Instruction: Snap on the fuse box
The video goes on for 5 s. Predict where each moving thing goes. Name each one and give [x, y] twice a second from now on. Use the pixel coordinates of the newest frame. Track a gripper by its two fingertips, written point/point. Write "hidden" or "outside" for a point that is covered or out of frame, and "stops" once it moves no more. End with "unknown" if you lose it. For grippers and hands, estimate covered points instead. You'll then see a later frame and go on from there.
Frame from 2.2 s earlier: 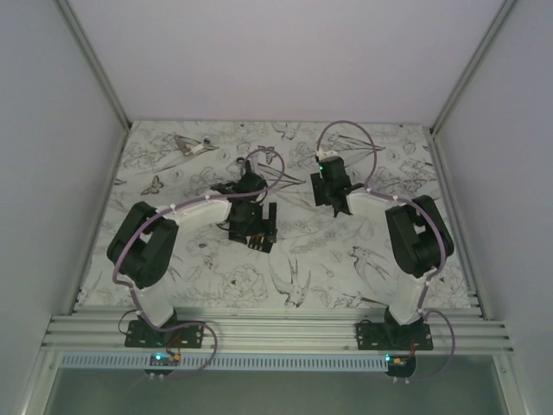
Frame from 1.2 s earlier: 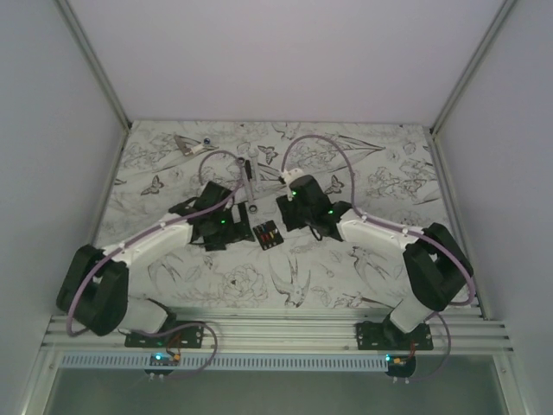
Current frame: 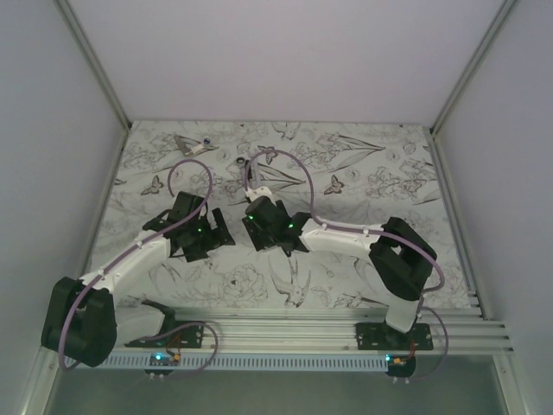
robot's right gripper: [257, 239]/[278, 228] [256, 243]/[276, 232] [260, 245]/[273, 236] [251, 233]/[265, 224] [257, 239]/[271, 231] [257, 239]/[271, 230] [255, 241]/[272, 232] [263, 244]/[283, 231] [260, 248]/[277, 233] [262, 246]/[274, 235] [251, 229]/[264, 219]

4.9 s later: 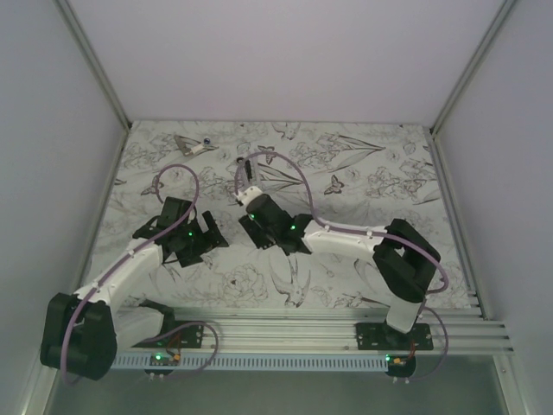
robot's left gripper: [202, 259]/[227, 244] [202, 258]/[226, 244] [202, 258]/[226, 244] [202, 258]/[226, 243] [212, 251]/[234, 239] [241, 234]/[253, 228] [256, 231]/[262, 228] [258, 231]/[262, 229] [258, 232]/[261, 230] [259, 237]/[262, 235] [221, 240]/[246, 230]
robot's right gripper: [254, 235]/[267, 225] [258, 236]/[271, 228] [257, 237]/[270, 229] [256, 238]/[272, 230] [258, 231]/[277, 223] [270, 228]/[280, 225] [268, 234]/[275, 232] [269, 235]/[274, 234] [269, 236]/[275, 235] [271, 235]/[277, 234] [292, 219]/[310, 214]

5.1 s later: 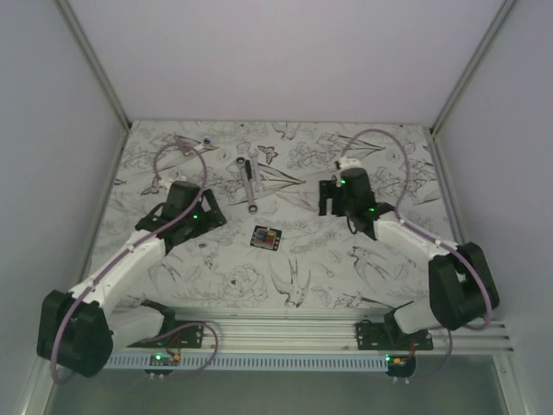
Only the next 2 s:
robot's left gripper: [197, 231]/[224, 219] [149, 237]/[177, 225] [161, 225]/[190, 221] [173, 217]/[201, 217] [172, 213]/[200, 213]
robot's right gripper: [319, 204]/[345, 201] [370, 210]/[398, 214] [369, 203]/[397, 205] stops

